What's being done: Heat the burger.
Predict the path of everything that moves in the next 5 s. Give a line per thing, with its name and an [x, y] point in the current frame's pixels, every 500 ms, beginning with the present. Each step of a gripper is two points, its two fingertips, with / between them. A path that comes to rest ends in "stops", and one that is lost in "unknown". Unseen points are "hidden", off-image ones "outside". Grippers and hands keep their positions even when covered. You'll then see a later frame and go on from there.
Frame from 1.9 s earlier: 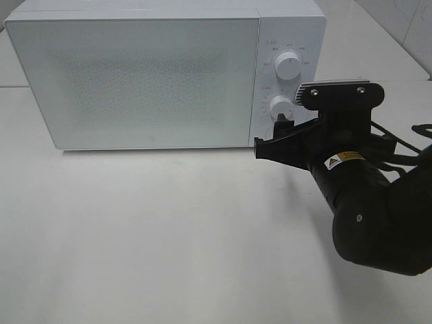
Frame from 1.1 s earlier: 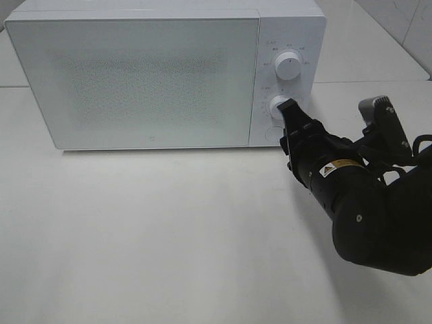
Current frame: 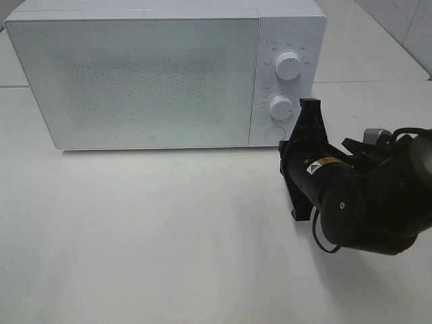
white microwave door: [140, 82] [140, 82] [140, 82] [140, 88] [129, 108] [103, 140] stops
right gripper: [283, 142]/[284, 148] [280, 133]/[280, 138] [276, 131]/[277, 136] [274, 131]/[274, 136] [273, 130]/[273, 136] [273, 130]/[273, 136] [275, 128]/[276, 134] [282, 136]/[282, 141] [283, 163]/[283, 168] [275, 198]/[278, 202] [291, 196]/[295, 200]

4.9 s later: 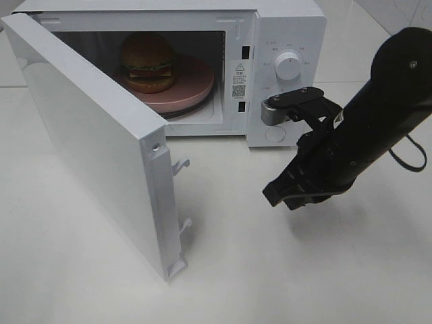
right gripper: [289, 203]/[294, 207] [299, 165]/[300, 171] [287, 128]/[298, 156] [257, 125]/[273, 171] [236, 110]/[252, 153] [209, 103]/[222, 138] [184, 98]/[194, 133] [172, 97]/[180, 129] [168, 99]/[173, 124] [170, 104]/[172, 119] [173, 109]/[174, 115]

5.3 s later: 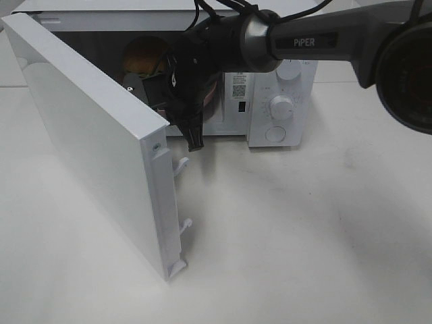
burger: [151, 67] [148, 72] [146, 78] [146, 84] [161, 96] [192, 109] [232, 123] [291, 134] [375, 138] [431, 128] hidden
pink plate: [165, 87] [163, 92] [161, 97] [162, 103] [178, 115] [211, 133] [256, 155] [320, 173] [408, 180] [431, 165] hidden
right gripper: [173, 111]/[174, 117] [175, 116]/[177, 123] [179, 121]/[181, 128] [189, 126]/[191, 133] [213, 138]/[215, 146] [251, 161]/[254, 170] [294, 195]/[301, 208] [355, 223]/[364, 240] outside outside outside

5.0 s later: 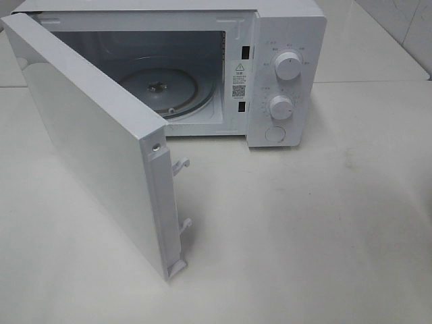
right gripper: outside outside [431, 250]/[431, 262] [431, 248]/[431, 260] [431, 247]/[431, 259] [431, 239]/[427, 259] [431, 229]/[420, 259] [426, 221]/[416, 269] [431, 229]/[413, 273] outside outside

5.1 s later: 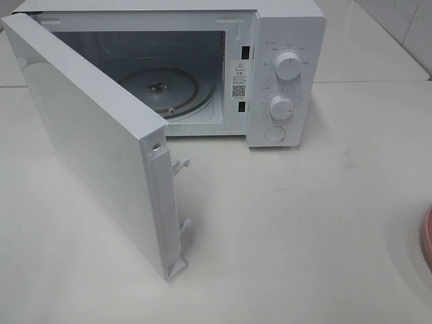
white microwave door: [103, 140] [103, 140] [103, 140] [103, 140] [103, 140] [103, 140] [103, 140] [103, 140] [103, 140] [110, 135] [134, 103]
left gripper: outside outside outside outside outside outside outside outside [23, 106]/[27, 113] [54, 96]/[58, 103] [114, 76]/[118, 82]

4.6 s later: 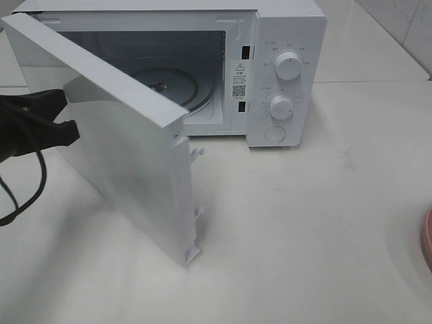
white microwave door: [112, 134] [140, 95] [140, 88] [140, 84] stops
left gripper: [61, 93]/[65, 101] [127, 72]/[132, 78] [171, 54]/[176, 58] [204, 48]/[209, 50] [216, 52]/[222, 54] [229, 84]/[234, 88] [229, 189]/[231, 196] [96, 170]/[92, 181] outside outside outside

